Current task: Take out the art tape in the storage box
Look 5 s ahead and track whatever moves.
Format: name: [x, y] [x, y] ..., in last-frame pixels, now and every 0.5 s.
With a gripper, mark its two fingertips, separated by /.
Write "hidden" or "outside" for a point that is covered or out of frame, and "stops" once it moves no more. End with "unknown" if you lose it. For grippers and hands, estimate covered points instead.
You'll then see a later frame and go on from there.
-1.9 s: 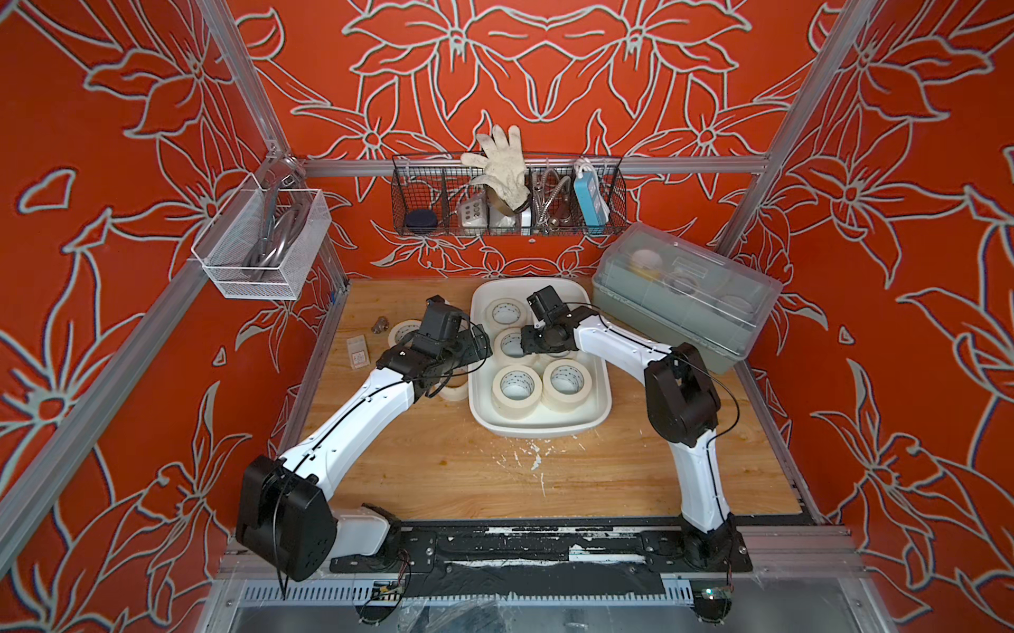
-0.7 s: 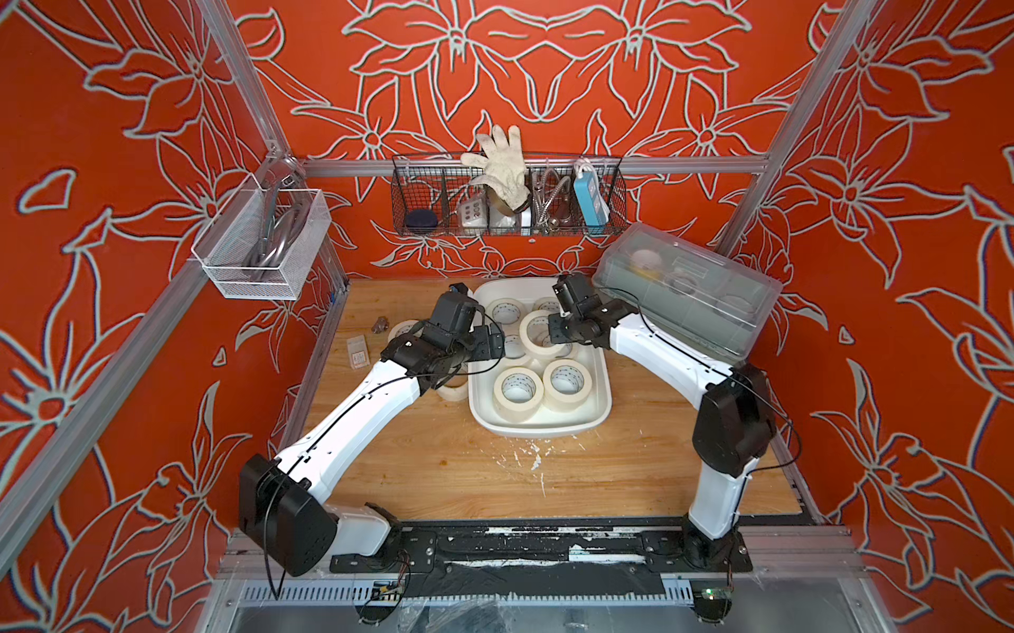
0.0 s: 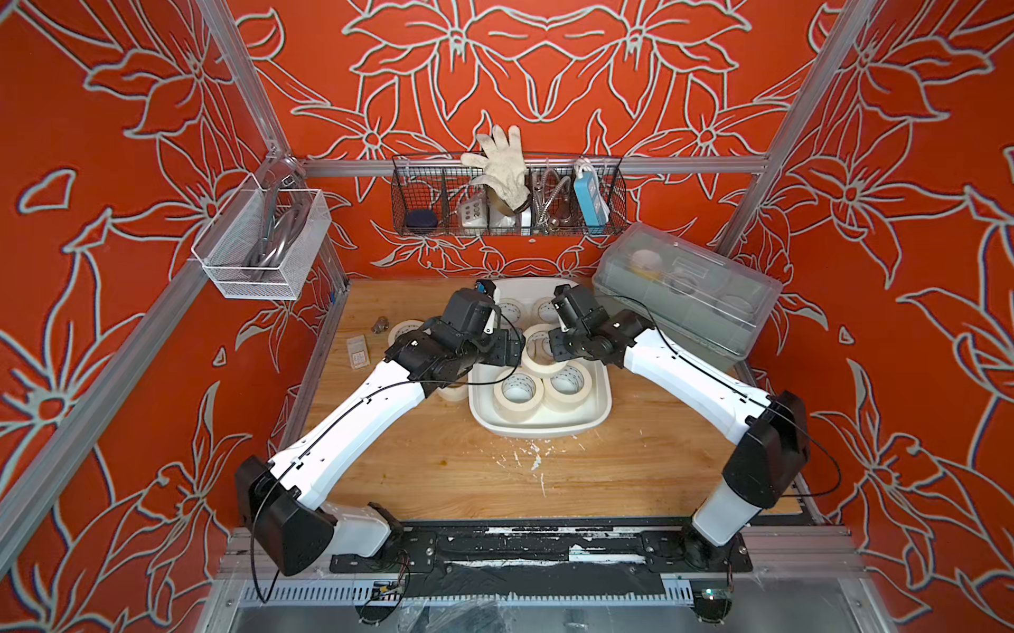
cream tape roll: [543, 350] [539, 358] [535, 364] [525, 355] [475, 350] [415, 370] [404, 380] stops
robot's left gripper: [485, 337]/[524, 342] [491, 348]/[527, 352] [507, 355]/[520, 357] [504, 355]/[511, 355] [455, 343]/[462, 341] [389, 385]/[394, 380] [386, 399]/[389, 393] [392, 403]/[396, 397] [395, 399]/[402, 388] [386, 395]/[406, 368] [423, 354]/[459, 333]
robot's right gripper: [557, 343]/[565, 341] [547, 352]/[556, 349] [546, 355]/[554, 352] [550, 338]/[578, 329] [554, 340]/[582, 332] [554, 342]/[581, 336] [551, 341]/[577, 337] [561, 343]/[587, 340] [568, 343]/[595, 341] [571, 343]/[598, 341] [575, 359]/[606, 356]

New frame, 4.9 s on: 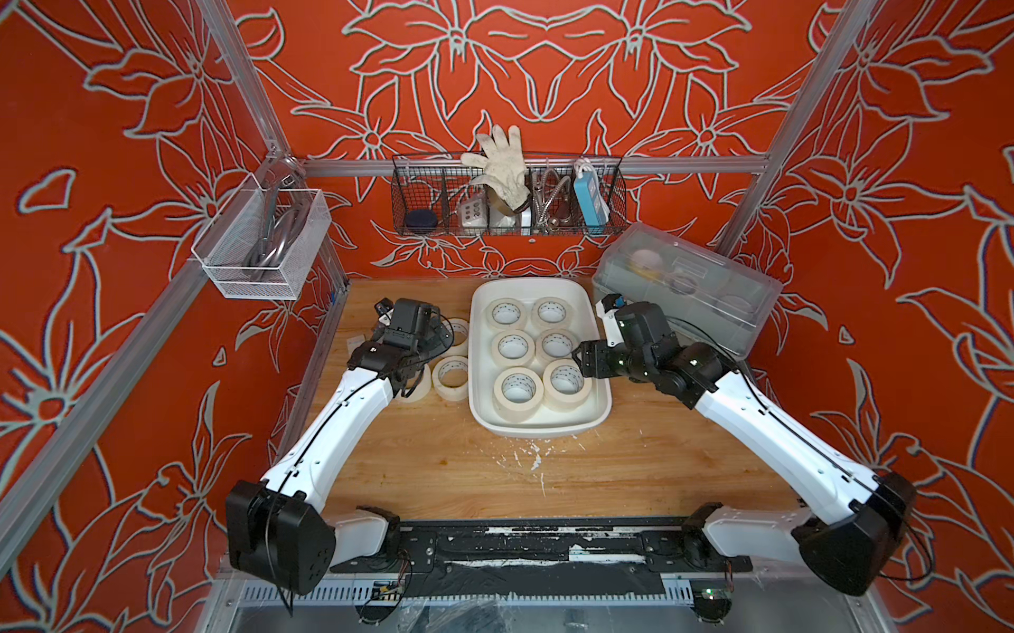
cream tape roll: [567, 381] [567, 381] [567, 381] [567, 381] [571, 374] [571, 368] [564, 367] [552, 370] [539, 375] [483, 372] [459, 390]
robot's left gripper: [407, 357]/[442, 332] [472, 361]/[510, 350] [483, 369]/[519, 361] [484, 368]/[519, 360] [484, 367]/[519, 360] [485, 360]/[522, 355] [497, 360]/[533, 364] [514, 364]/[546, 373] [516, 366]/[526, 368] [458, 371]/[468, 369] [410, 422]/[418, 417]
robot's right gripper: [574, 354]/[604, 351] [573, 367]/[603, 364] [574, 381]/[598, 380] [574, 385]/[591, 384] [582, 379]/[590, 379] [592, 361]/[600, 360] [582, 364]/[590, 362] [564, 362]/[573, 360] [552, 363]/[569, 358] [555, 360]/[581, 351] [552, 366]/[577, 361]

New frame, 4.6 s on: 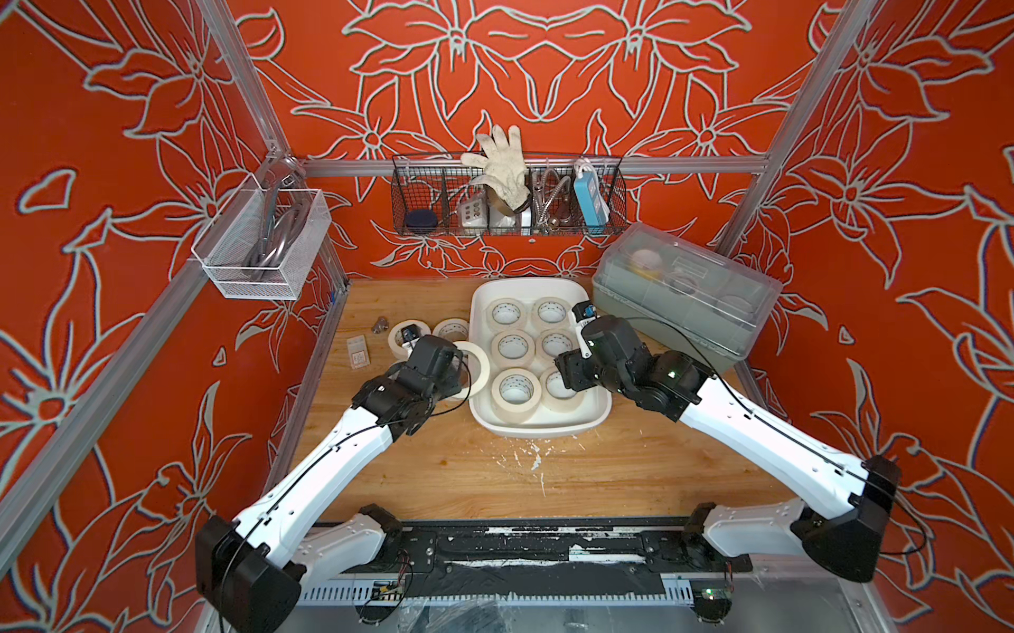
cream tape roll: [463, 370] [458, 395] [454, 421] stops
cream tape roll: [517, 389] [517, 389] [517, 389] [517, 389] [517, 389] [515, 393] [520, 392] [536, 373] [547, 370] [555, 370] [504, 361]
robot's left gripper: [438, 376]/[447, 373] [412, 432]/[420, 427] [429, 438]/[436, 434] [429, 429]/[442, 423] [422, 403]/[448, 390] [423, 392]/[452, 379] [432, 380]/[461, 368] [471, 365]/[504, 364] [511, 367]/[539, 373] [530, 362]/[538, 364] [488, 362]/[496, 362]
robot's right gripper: [556, 361]/[583, 353] [550, 367]/[574, 362] [536, 375]/[558, 371] [527, 384]/[548, 381] [527, 393]/[548, 390] [524, 392]/[538, 390] [531, 388]/[539, 387] [547, 364]/[555, 362] [562, 359]/[571, 356] [566, 364]/[576, 362] [562, 361]/[584, 356]

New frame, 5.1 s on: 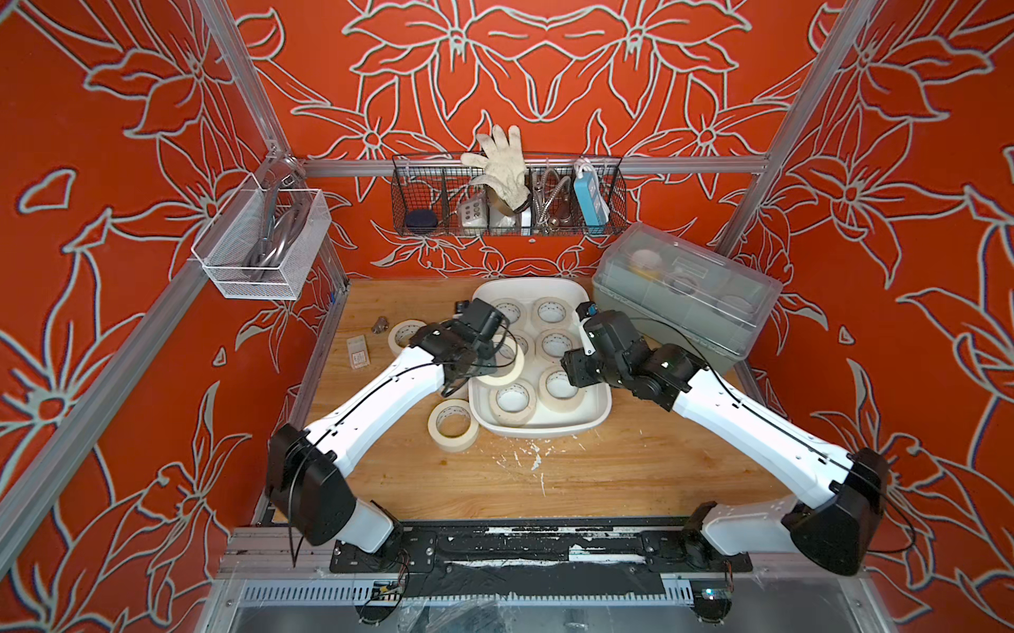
cream tape roll: [497, 359] [407, 391] [404, 413] [402, 426] [402, 424] [402, 424] [402, 424] [402, 424] [402, 424] [402, 424] hidden
cream tape roll: [505, 313] [505, 313] [505, 313] [505, 313] [505, 313] [505, 313] [505, 313] [505, 313] [505, 313] [507, 314] [525, 323]
robot's left gripper: [473, 362]/[481, 361] [380, 415]/[385, 408] [376, 453]/[380, 445] [388, 445]/[392, 437] [380, 428]/[405, 398] [443, 351]/[480, 337] [493, 334]/[520, 330] [490, 329]/[509, 322] [490, 329]/[502, 321] [490, 325]/[495, 322] [510, 312]/[517, 311]
robot's right gripper: [562, 362]/[584, 357] [558, 364]/[580, 359] [557, 364]/[579, 360] [557, 366]/[579, 362] [562, 369]/[584, 365] [573, 373]/[596, 371] [583, 375]/[608, 375] [583, 377]/[607, 377] [584, 374]/[607, 376] [585, 373]/[609, 375] [586, 359]/[610, 360]

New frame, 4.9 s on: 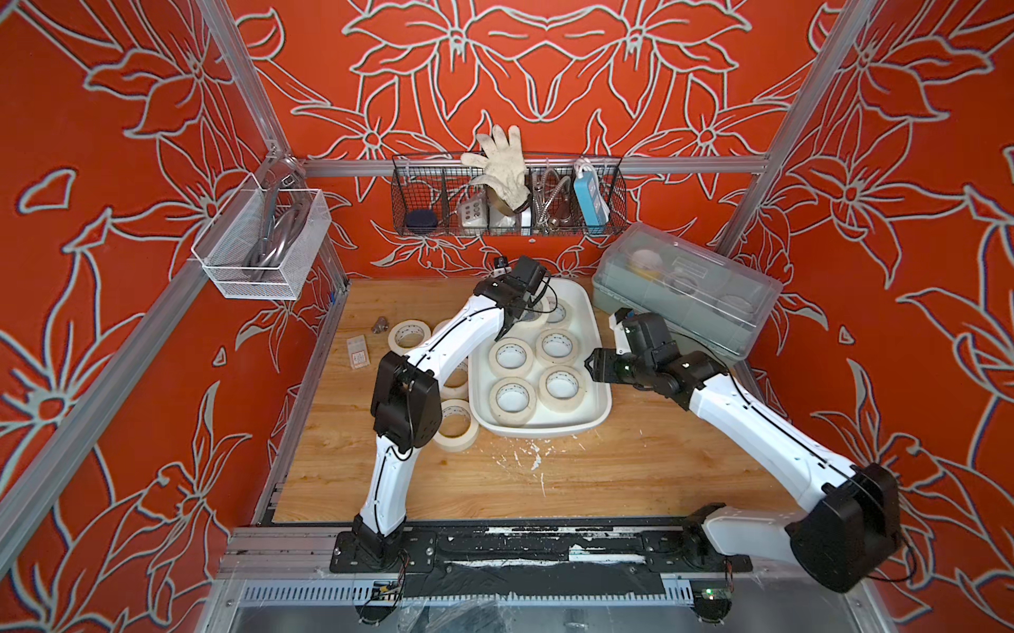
cream tape roll: [521, 318] [553, 356] [566, 370] [567, 372] [579, 368] [613, 355] [632, 353] [625, 354] stops
robot's left gripper: [505, 310]/[512, 308] [534, 351]/[542, 353] [548, 360]/[555, 362] [548, 361]/[555, 363] [537, 349]/[571, 356] [495, 340]/[538, 341] [490, 341]/[532, 341] [487, 343]/[529, 343] [487, 344]/[528, 342] [487, 345]/[527, 342] [513, 323]/[547, 321]
robot's right gripper: [586, 363]/[610, 365] [584, 352]/[608, 354] [579, 356]/[601, 358] [579, 363]/[593, 364] [590, 366]/[597, 366] [631, 348]/[639, 348] [661, 350]/[669, 353] [639, 350]/[646, 352] [635, 351]/[645, 354] [633, 348]/[649, 354] [633, 353]/[650, 360]

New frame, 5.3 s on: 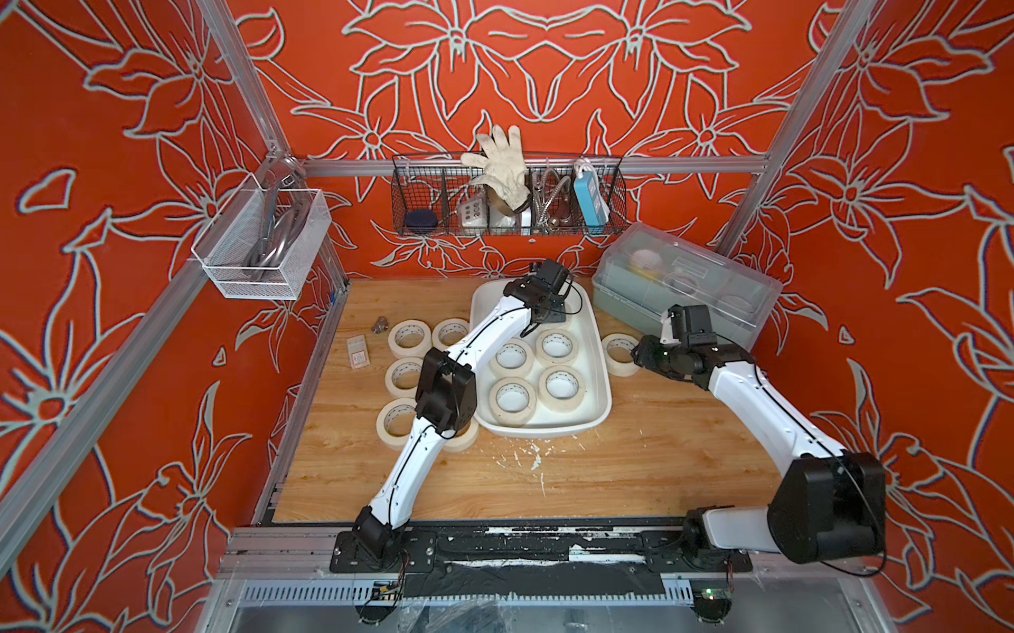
cream tape roll: [550, 312] [550, 312] [550, 312] [546, 312] [545, 312] [562, 356] [558, 377] [559, 377] [566, 376] [587, 372] [621, 361]
robot's left gripper: [528, 313]/[556, 311] [526, 318]/[550, 314] [526, 319]/[540, 314] [526, 319]/[534, 316] [524, 310]/[532, 308] [540, 350]/[548, 352] [537, 365]/[545, 368] [540, 364]/[549, 367] [532, 360]/[560, 367] [492, 345]/[532, 345] [475, 340]/[514, 335]
robot's right gripper: [632, 352]/[649, 360] [628, 353]/[645, 360] [625, 354]/[642, 362] [625, 354]/[642, 362] [625, 345]/[642, 353] [605, 346]/[623, 352] [582, 361]/[604, 364] [571, 374]/[588, 375] [580, 375]/[589, 375] [603, 370]/[611, 370] [659, 374]/[668, 377]

